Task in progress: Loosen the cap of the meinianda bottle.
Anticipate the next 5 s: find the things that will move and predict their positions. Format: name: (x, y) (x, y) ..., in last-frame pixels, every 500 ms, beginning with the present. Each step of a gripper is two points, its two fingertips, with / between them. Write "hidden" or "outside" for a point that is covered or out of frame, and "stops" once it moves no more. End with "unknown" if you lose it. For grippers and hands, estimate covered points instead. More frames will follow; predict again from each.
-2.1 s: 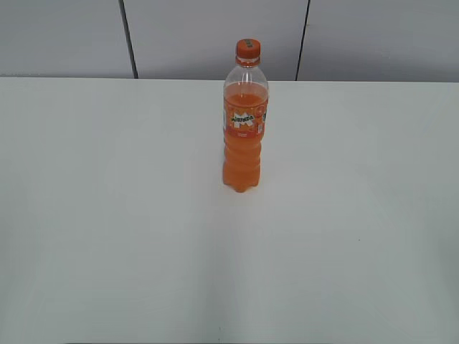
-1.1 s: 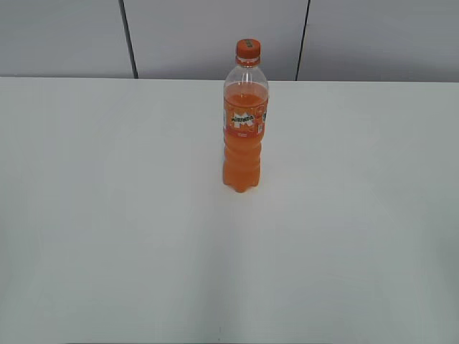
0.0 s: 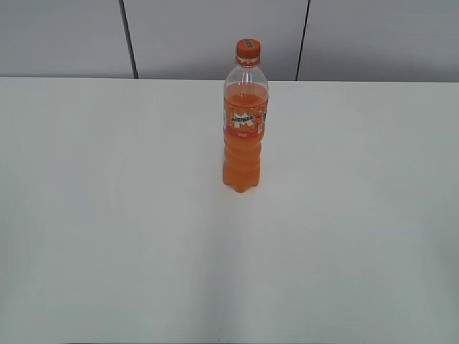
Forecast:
robot's left gripper: outside outside outside outside outside outside outside outside/(15, 36) (70, 65)/(88, 70) (132, 94)/(144, 103) (164, 107)/(179, 124)

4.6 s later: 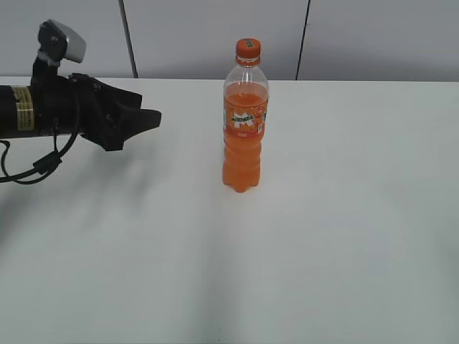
orange Mirinda soda bottle: (244, 122) (244, 122) (244, 122) (244, 122) (244, 122) (244, 121) (243, 119) (243, 118) (245, 120) (251, 126) (257, 132)
orange bottle cap: (248, 49) (248, 49) (248, 49) (248, 49) (248, 49) (248, 47) (246, 43) (246, 41) (248, 43) (254, 48) (260, 54)
robot's left gripper: (140, 101)/(153, 111) (177, 110)/(191, 129) (211, 122)/(225, 143) (225, 136)/(240, 156) (232, 124)/(249, 143) (236, 126)/(248, 140) (236, 126)/(247, 139) (236, 126)/(247, 139) (236, 126)/(247, 139) (238, 126)/(249, 139) (250, 135)/(259, 151)

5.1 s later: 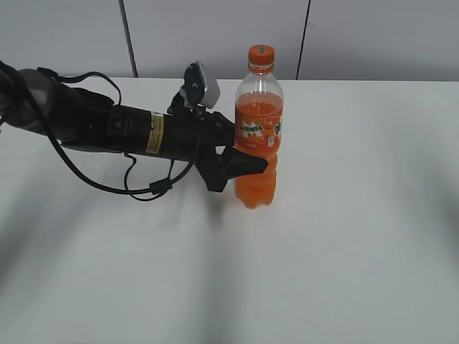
orange Mirinda soda bottle: (258, 133) (287, 151) (299, 159) stops
orange bottle cap: (261, 55) (299, 72) (316, 80) (316, 80) (316, 80) (315, 80) (314, 80) (314, 80) (314, 79) (318, 72) (340, 42)
robot's left gripper: (253, 139)/(261, 155) (290, 162)/(298, 181) (290, 161)/(298, 181) (290, 161)/(298, 180) (290, 160)/(298, 180) (290, 161)/(298, 180) (290, 162)/(298, 181) stops
robot's right gripper: outside outside (376, 36)/(406, 29) (322, 63)/(351, 57) (308, 86)/(335, 80) (307, 82)/(326, 79) (314, 87)/(325, 76) (323, 90)/(320, 73) (326, 91)/(317, 73) (328, 81)/(319, 62) (342, 50)/(337, 29)

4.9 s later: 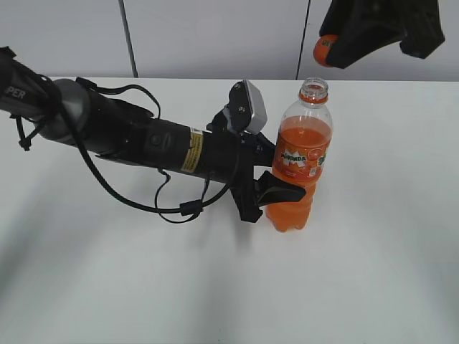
orange bottle cap: (327, 50) (379, 15) hidden hidden hidden hidden (434, 158) (421, 176) (412, 186) (406, 193) (405, 193)
robot's right gripper: (337, 61)/(330, 40) (364, 11)/outside outside outside outside outside (434, 148)/(452, 147) (406, 183)/(422, 182) (403, 190)/(418, 188) (401, 195)/(417, 195) (392, 199)/(426, 198)

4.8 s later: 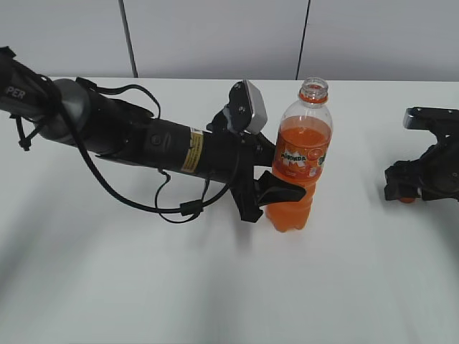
robot's left gripper: (290, 164)/(297, 184) (283, 157)/(295, 185) (253, 145)/(259, 174) (196, 95)/(211, 120) (83, 77)/(108, 95) (23, 124)/(52, 134) outside/(18, 129) outside outside outside outside
robot's right gripper: (393, 200)/(424, 198) (399, 173)/(434, 172) (414, 130)/(452, 127) (440, 73)/outside (458, 60)/outside (456, 62)/outside outside outside outside outside outside

